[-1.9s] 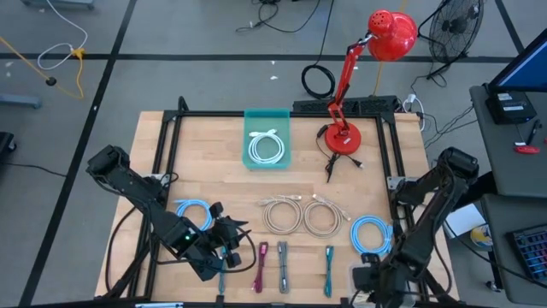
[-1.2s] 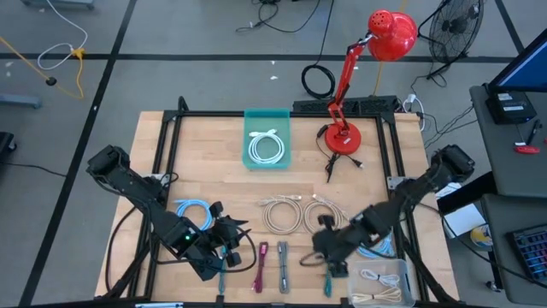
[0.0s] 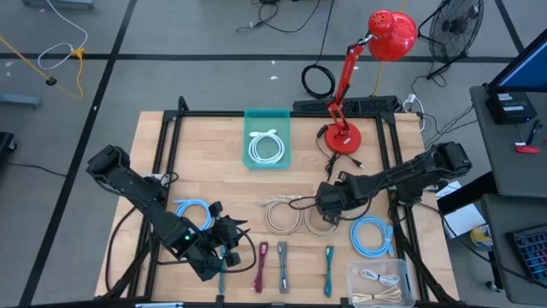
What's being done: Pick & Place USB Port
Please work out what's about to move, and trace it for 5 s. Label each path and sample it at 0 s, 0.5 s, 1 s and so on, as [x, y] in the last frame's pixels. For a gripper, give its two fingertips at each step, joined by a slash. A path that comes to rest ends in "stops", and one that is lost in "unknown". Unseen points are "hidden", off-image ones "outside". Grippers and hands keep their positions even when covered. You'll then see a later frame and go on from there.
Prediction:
light blue coiled cable: [372, 236] [372, 236] [372, 236] [372, 236] [372, 236] [372, 236] [371, 235] [365, 230] [352, 221] [350, 215] [361, 219]
beige coiled cable: [282, 215] [282, 215] [282, 215] [282, 215] [282, 215] [282, 215] [282, 215] [281, 215] [275, 213] [269, 211] [269, 211]
beige coiled cable: [323, 216] [323, 216] [323, 216] [323, 216] [323, 216] [323, 216] [323, 216] [321, 216] [315, 212] [313, 210] [324, 212]
robot's right gripper: [330, 201]/[334, 192] [327, 208]/[331, 198] [349, 227]/[352, 216] [364, 222]/[366, 211] [372, 226]/[372, 215] [371, 224]/[372, 213] [374, 217]/[375, 216] [376, 211]/[377, 211] [358, 202]/[359, 201] [356, 196]/[356, 195] [369, 198]/[369, 198]

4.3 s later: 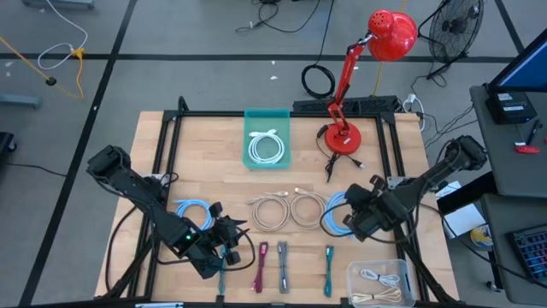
light blue coiled cable: [345, 214] [357, 218] [368, 222] [377, 226] [379, 228] [363, 223] [334, 198] [314, 204] [297, 209] [297, 207] [294, 200]
beige coiled cable: [309, 209] [320, 211] [331, 213] [339, 215] stops
robot's left gripper: [248, 222]/[251, 229] [248, 222]/[250, 229] [248, 222]/[250, 229] [248, 222]/[250, 229] [248, 222]/[250, 229] [248, 220]/[251, 227] [240, 195]/[244, 199] [250, 202]/[249, 205] [261, 196]/[259, 200] [278, 202]/[276, 213] [279, 200]/[278, 211]
robot's right gripper: [354, 196]/[354, 195] [360, 197]/[361, 197] [378, 202]/[378, 202] [386, 207]/[386, 207] [390, 212]/[390, 212] [374, 207]/[375, 207] [341, 176]/[342, 176] [320, 181]/[321, 181] [308, 188]/[308, 188] [306, 187]/[306, 187] [302, 181]/[302, 181]

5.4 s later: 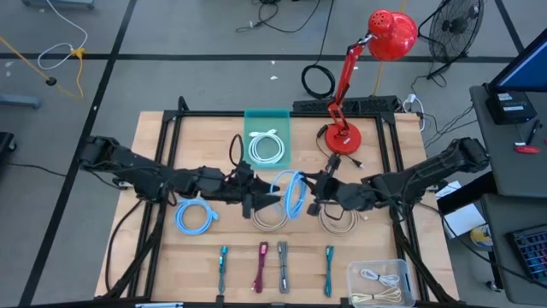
light blue coiled cable: [291, 193] [291, 193] [291, 193] [291, 189] [274, 185] [261, 148] [264, 130] [261, 130] [260, 158] [262, 206] [267, 215]
robot's left gripper: [280, 188]/[281, 198] [285, 186]/[288, 197] [288, 187]/[295, 198] [286, 185]/[292, 190] [271, 184]/[272, 185] [249, 137]/[249, 138] [260, 126]/[260, 127] [255, 125]/[255, 126] [252, 152]/[252, 152] [255, 205]/[255, 207] [261, 211]/[260, 212]
robot's right gripper: [298, 174]/[299, 173] [297, 173]/[297, 172] [297, 172]/[298, 172] [298, 171]/[298, 171] [292, 189]/[294, 180] [296, 209]/[297, 197] [296, 210]/[297, 197] [298, 209]/[298, 198] [297, 199]/[299, 187] [292, 209]/[291, 198] [287, 212]/[286, 201]

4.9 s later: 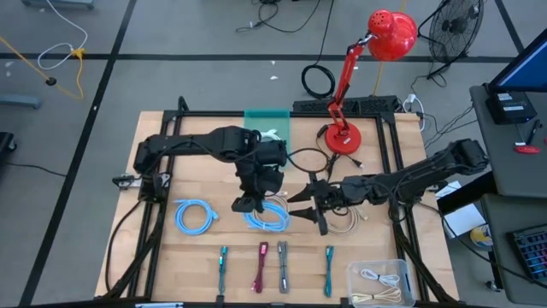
light blue coiled cable: [267, 216] [266, 212] [266, 209] [266, 210] [266, 209] [271, 206] [274, 204] [276, 195] [282, 200] [288, 200] [291, 195]
robot's left gripper: [261, 212]/[260, 213] [266, 204]/[265, 205] [264, 202]/[263, 204] [263, 205]/[262, 206] [263, 207]/[262, 208] [268, 203]/[268, 205] [271, 204]/[270, 205] [271, 178]/[269, 188] [255, 170]/[255, 183] [251, 184]/[251, 188] [250, 178]/[250, 186]
robot's right gripper: [288, 210]/[286, 200] [288, 214]/[286, 204] [288, 216]/[286, 205] [287, 210]/[286, 199] [286, 207]/[286, 191] [286, 208]/[286, 191] [286, 201]/[286, 196] [288, 197]/[288, 195] [299, 206]/[300, 204] [313, 218]/[314, 216] [312, 200]/[312, 197]

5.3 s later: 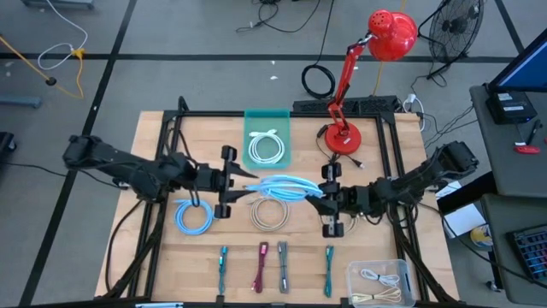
light blue coiled cable: [285, 187] [285, 183] [278, 189] [269, 195] [265, 204] [261, 215] [274, 212] [276, 206] [274, 195] [268, 165] [266, 125]
robot's left gripper: [258, 178]/[257, 191] [273, 183]/[271, 197] [272, 190]/[271, 194] [254, 198]/[253, 202] [251, 205]/[250, 209] [244, 213]/[243, 217] [263, 210]/[262, 213] [265, 204]/[264, 208] [263, 208]/[262, 213] [235, 184]/[237, 193] [241, 214]/[241, 219]
robot's right gripper: [308, 195]/[308, 192] [306, 190]/[306, 187] [294, 202]/[295, 193] [291, 217]/[290, 200] [289, 220]/[287, 203] [294, 227]/[290, 210] [295, 228]/[291, 211] [291, 219]/[289, 204] [286, 197]/[286, 196] [280, 162]/[280, 162] [278, 117]/[278, 116]

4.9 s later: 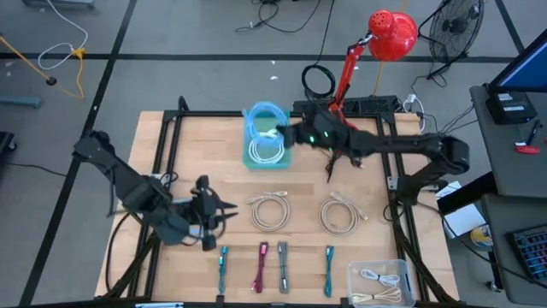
light blue coiled cable: [266, 124] [264, 131] [263, 138] [272, 166] [283, 178] [289, 158] [288, 134] [288, 110] [286, 123] [283, 162] [280, 200]
robot's left gripper: [239, 208]/[240, 214] [233, 211]/[233, 211] [224, 179]/[225, 180] [230, 143]/[237, 149] [245, 147]/[250, 156] [245, 175]/[247, 180] [264, 164]/[264, 167] [247, 146]/[249, 149] [263, 142]/[263, 144] [258, 132]/[258, 132] [205, 117]/[206, 118]
robot's right gripper: [277, 123]/[277, 123] [270, 133]/[270, 133] [267, 130]/[267, 130] [282, 165]/[283, 165] [288, 197]/[289, 196] [305, 135]/[305, 135] [283, 129]/[283, 129] [298, 112]/[298, 112] [296, 105]/[296, 105] [291, 123]/[291, 123] [291, 193]/[291, 192]

